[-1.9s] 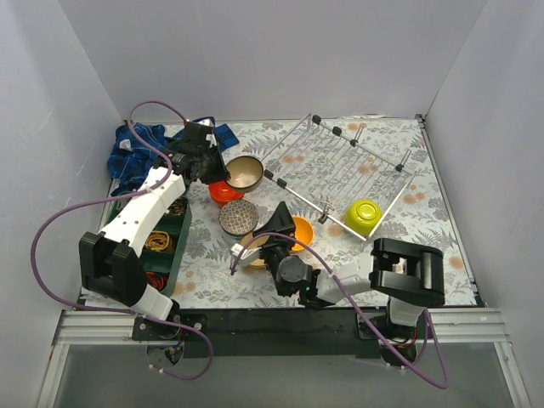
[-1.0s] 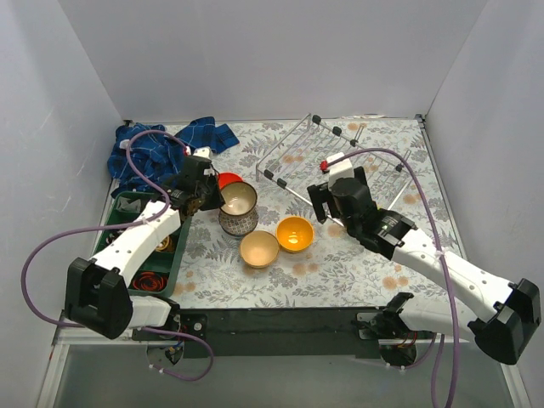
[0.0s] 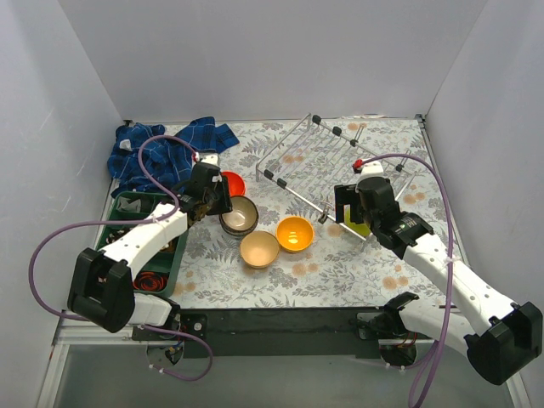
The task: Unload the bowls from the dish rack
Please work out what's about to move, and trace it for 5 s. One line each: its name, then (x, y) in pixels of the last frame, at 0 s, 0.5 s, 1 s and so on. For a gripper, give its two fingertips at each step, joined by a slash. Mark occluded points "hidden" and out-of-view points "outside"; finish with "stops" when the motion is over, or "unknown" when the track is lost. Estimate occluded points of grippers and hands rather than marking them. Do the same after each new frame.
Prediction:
lime green bowl: (363, 217) (363, 217) (363, 217) (362, 217) (361, 216) (362, 213) (371, 198) (373, 192) (376, 190) (378, 187) (379, 184)
robot's left gripper: (220, 205)/(230, 204) (227, 196)/(234, 194) (227, 205)/(234, 203) (227, 208)/(235, 206) (204, 196)/(225, 189) (190, 212)/(216, 203) (190, 212)/(217, 203) (190, 213)/(217, 204) stops
robot's right gripper: (338, 207)/(368, 202) (341, 211)/(371, 207) (342, 215)/(372, 210) (347, 218)/(376, 214) (350, 219)/(378, 217) (354, 213)/(376, 213) (366, 195)/(387, 195) (356, 191)/(383, 182) (355, 199)/(377, 183) (358, 198)/(377, 182) (362, 193)/(375, 181)

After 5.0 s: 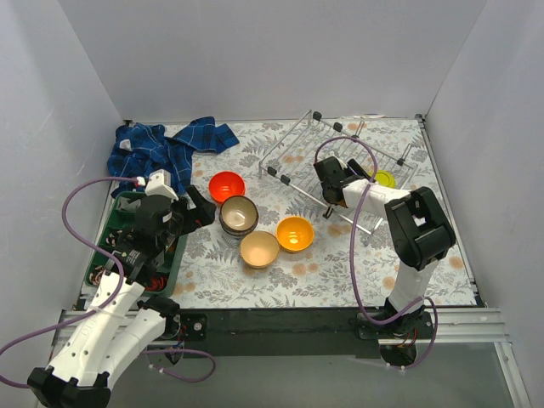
lime green bowl: (379, 184) (381, 184) (381, 185) (381, 185) (381, 185) (381, 183) (375, 174) (354, 170) (323, 170) (301, 178) (286, 186)
robot's left gripper: (186, 214)/(214, 204) (186, 214)/(213, 204) (187, 214)/(214, 205) (186, 216)/(214, 207) (186, 216)/(214, 207) (185, 214)/(213, 206) (191, 211)/(218, 204) (206, 206)/(232, 202) (216, 201)/(240, 196) (236, 189)/(257, 184) (255, 191)/(273, 187)
robot's right gripper: (362, 193)/(375, 181) (365, 181)/(369, 179) (357, 188)/(373, 175) (360, 191)/(376, 178) (362, 192)/(378, 179) (363, 190)/(377, 178) (359, 181)/(377, 171) (337, 167)/(358, 160) (310, 170)/(328, 164) (290, 174)/(303, 171) (286, 180)/(294, 179)

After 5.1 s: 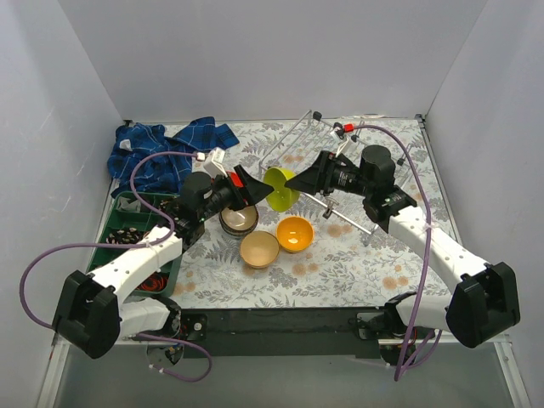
lime green bowl: (281, 189) (280, 195) (275, 197) (264, 200) (254, 210) (251, 227) (255, 236) (296, 252) (320, 281) (321, 274) (320, 274)
robot's left gripper: (257, 192)/(272, 187) (265, 199)/(274, 196) (268, 200)/(269, 200) (248, 197)/(250, 197) (239, 211)/(241, 211) (237, 227)/(239, 227) (236, 234)/(238, 234) (292, 243)/(293, 244) (305, 268)/(306, 270) (296, 255)/(312, 268) (265, 181)/(295, 188)
robot's right gripper: (286, 182)/(293, 181) (286, 186)/(292, 187) (286, 190)/(292, 191) (298, 188)/(313, 187) (326, 188)/(351, 186) (333, 188)/(359, 185) (336, 187)/(363, 184) (348, 183)/(376, 181) (362, 185)/(392, 185) (363, 190)/(393, 190) (359, 183)/(392, 182)

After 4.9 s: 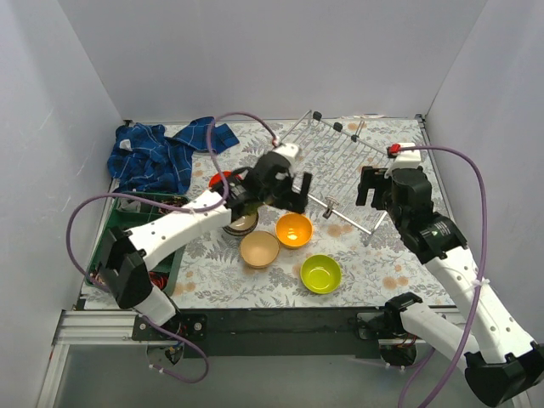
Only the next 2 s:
robot's left gripper: (277, 193)/(307, 203) (192, 162)/(223, 155) (136, 194)/(169, 181) (132, 220)/(164, 210) (136, 231)/(165, 220)
robot's right gripper: (360, 185)/(392, 184) (384, 178)/(419, 181) (428, 203)/(469, 211) (420, 225)/(459, 230) (417, 235)/(455, 239)

